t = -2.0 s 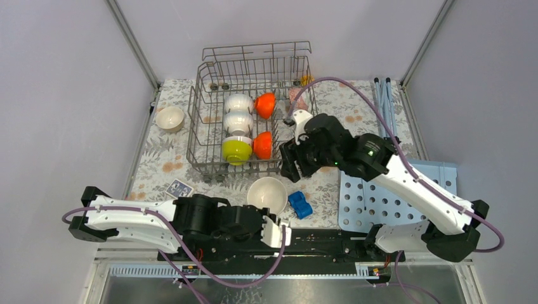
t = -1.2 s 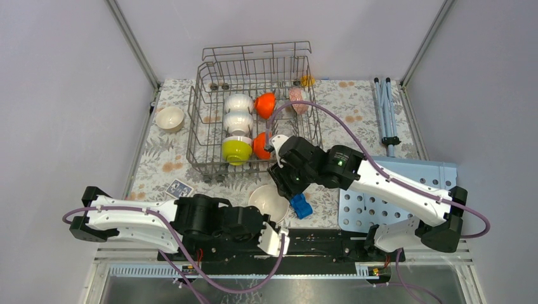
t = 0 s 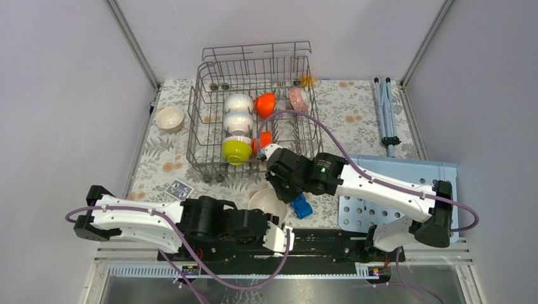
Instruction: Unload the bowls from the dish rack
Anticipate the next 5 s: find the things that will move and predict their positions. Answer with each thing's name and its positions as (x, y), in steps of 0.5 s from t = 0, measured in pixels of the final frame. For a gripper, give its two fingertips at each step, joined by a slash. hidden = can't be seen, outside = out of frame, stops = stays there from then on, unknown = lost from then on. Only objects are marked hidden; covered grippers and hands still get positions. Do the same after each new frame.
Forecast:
cream bowl: (267, 207) (278, 202) (285, 193) (285, 186) (283, 185) (282, 185) (282, 186) (277, 179) (254, 147) (215, 106) (165, 90)
robot's left gripper: (268, 222)/(267, 231) (267, 188)/(276, 220) (254, 179)/(278, 188) (253, 189)/(275, 179) (259, 184)/(272, 178) (261, 186)/(270, 183) (265, 185)/(269, 184) (268, 186)/(268, 186) (257, 177)/(257, 177) (198, 108)/(198, 108) (156, 105)/(156, 105)
robot's right gripper: (279, 197)/(281, 195) (286, 191)/(288, 190) (302, 184)/(304, 183) (300, 178)/(302, 177) (298, 178)/(300, 178) (298, 179)/(300, 178) (298, 179)/(300, 179) (297, 180)/(299, 179) (280, 179)/(304, 171) (292, 188)/(312, 174) (286, 206)/(304, 191)

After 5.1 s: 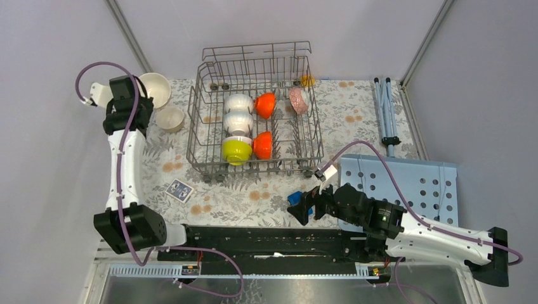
cream bowl: (153, 90) (166, 112) (166, 112) (166, 113) (167, 114) stops
robot's left gripper: (147, 105)/(147, 105) (160, 123)/(160, 123) (160, 121)/(160, 121) (159, 122)/(159, 122) (159, 125)/(159, 125) (160, 125)/(160, 125) (161, 126)/(161, 126) (160, 127)/(162, 124) (159, 127)/(161, 120) (157, 126)/(160, 119) (160, 127)/(161, 125)

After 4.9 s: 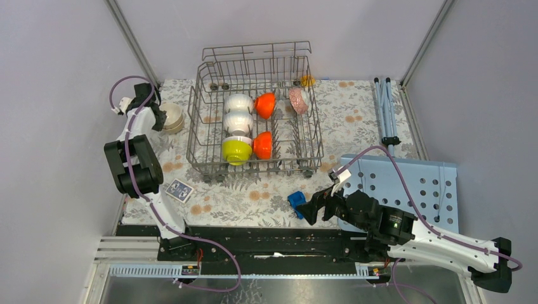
robot's left gripper: (160, 127)/(161, 125) (157, 124)/(162, 110) (195, 91)/(214, 77) (224, 126)/(246, 123) (212, 141)/(234, 136) stops
robot's right gripper: (296, 207)/(313, 195) (296, 207)/(314, 195) (306, 182)/(328, 171) (297, 139)/(321, 136) (271, 141)/(285, 139) (267, 131)/(278, 133) (266, 136)/(276, 138) (264, 136)/(271, 137) (262, 136)/(269, 138) (263, 137)/(268, 138) (261, 138)/(264, 139)

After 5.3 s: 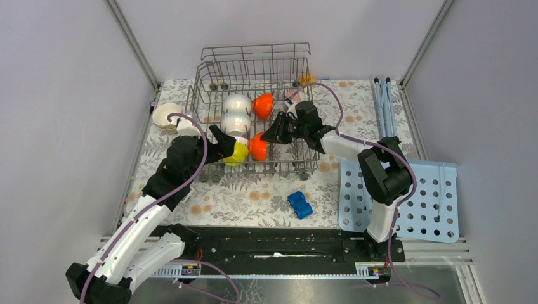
orange bowl: (259, 146) (260, 147) (260, 147) (257, 147) (262, 142) (264, 140) (267, 131) (267, 129) (282, 156) (286, 200) (287, 212)
robot's left gripper: (213, 144)/(234, 138) (213, 144)/(234, 138) (213, 144)/(234, 138) (213, 144)/(234, 138) (213, 144)/(234, 138) (213, 144)/(234, 138) (211, 143)/(232, 137) (206, 142)/(227, 134) (204, 133)/(226, 125) (216, 139)/(241, 140) (255, 173)/(276, 192)
robot's right gripper: (261, 139)/(264, 140) (263, 144)/(264, 144) (262, 143)/(265, 145) (261, 144)/(261, 144) (266, 138)/(266, 138) (267, 135)/(267, 135) (270, 125)/(270, 125) (265, 132)/(265, 132) (272, 176)/(272, 176) (288, 217)/(288, 217) (293, 235)/(293, 235)

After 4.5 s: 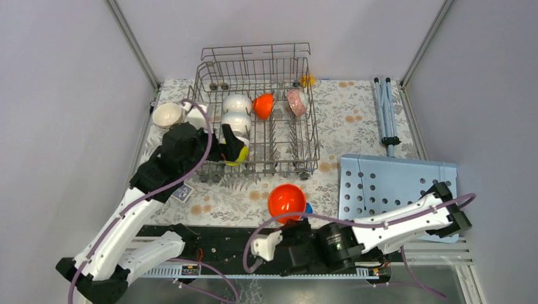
orange bowl: (287, 203) (287, 212) (287, 221) (286, 225) (284, 224) (285, 220) (281, 190) (258, 150) (247, 156) (251, 171) (251, 175)
robot's left gripper: (220, 140)/(244, 143) (255, 175)/(276, 194) (263, 189)/(280, 210) (267, 202)/(278, 218) (276, 211)/(276, 211) (276, 209)/(276, 209) (270, 178)/(271, 178) (244, 146)/(245, 146) (237, 158)/(237, 157) (242, 176)/(243, 176) (242, 180)/(243, 180)
robot's right gripper: (288, 220)/(288, 220) (293, 235)/(293, 235) (293, 237)/(293, 237) (293, 238)/(293, 238) (289, 239)/(289, 239) (293, 252)/(284, 228) (278, 254)/(277, 226) (260, 203)/(282, 177) (281, 138)/(306, 132) (273, 152)/(288, 148) (259, 172)/(272, 165)

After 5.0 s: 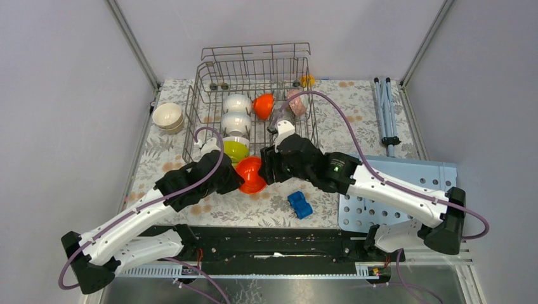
orange bowl: (250, 175) (250, 175) (250, 178) (251, 181) (251, 181) (244, 182) (248, 182) (251, 181) (254, 201) (253, 210) (254, 207)
robot's left gripper: (242, 180)/(243, 180) (242, 181)/(242, 181) (240, 183)/(241, 182) (228, 181)/(247, 175) (218, 169)/(242, 166) (212, 166)/(236, 166) (224, 166)/(247, 168) (229, 163)/(250, 168) (205, 154)/(229, 155) (199, 157)/(224, 154) (198, 158)/(223, 155)
robot's right gripper: (259, 172)/(272, 165) (259, 167)/(268, 162) (265, 169)/(265, 168) (265, 173)/(265, 173) (264, 171)/(264, 171) (257, 172)/(257, 172) (261, 172)/(261, 172) (264, 170)/(264, 170) (274, 199)/(274, 199) (266, 200)/(266, 200) (268, 199)/(268, 199)

